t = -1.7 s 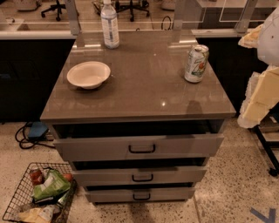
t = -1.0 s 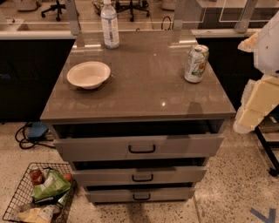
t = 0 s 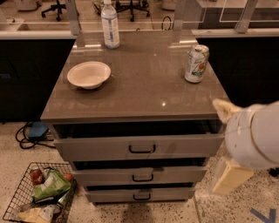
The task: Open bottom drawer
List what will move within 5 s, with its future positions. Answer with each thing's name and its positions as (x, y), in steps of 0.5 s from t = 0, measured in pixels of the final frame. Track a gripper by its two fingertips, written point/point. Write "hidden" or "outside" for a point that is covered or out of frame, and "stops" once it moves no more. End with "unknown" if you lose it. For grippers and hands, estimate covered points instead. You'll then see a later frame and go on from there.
robot gripper: (214, 101)/(212, 191) (203, 140)/(201, 215) (198, 157)/(196, 221) (195, 163)/(194, 221) (185, 173)/(184, 221) (176, 180)/(174, 221) (174, 178)/(170, 221) (172, 178)/(166, 221) (169, 179)/(163, 221) (172, 182)/(169, 221) (177, 188)/(175, 221)

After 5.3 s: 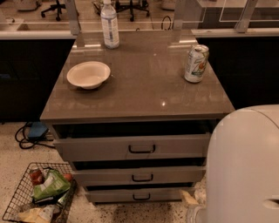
robot gripper: (181, 191)/(178, 221) (173, 192)/(173, 221) (169, 194)/(169, 221) (166, 196)/(167, 221) (162, 200)/(163, 221) (158, 203)/(159, 221) (146, 204)/(149, 221) (144, 202)/(147, 221) (145, 202)/(147, 221) (145, 201)/(146, 221) (144, 199)/(145, 221)

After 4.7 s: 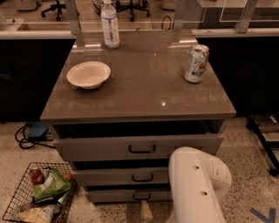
robot gripper: (144, 201)/(145, 221) (144, 199)/(145, 221) (145, 197)/(146, 220) (145, 196)/(145, 218) (144, 195)/(144, 216) (142, 195)/(143, 215) (140, 195)/(142, 213) (140, 195)/(142, 210) (140, 196)/(141, 206) (140, 196)/(141, 203) (139, 196)/(140, 202)

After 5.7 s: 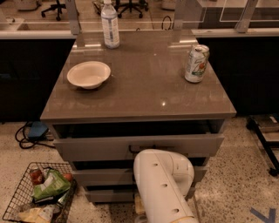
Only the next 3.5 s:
robot gripper: (137, 195)/(139, 201) (139, 195)/(140, 201) (140, 194)/(142, 200) (142, 194)/(143, 200) (144, 193)/(145, 199) (143, 194)/(144, 200) (141, 195)/(142, 201) (139, 195)/(140, 201)

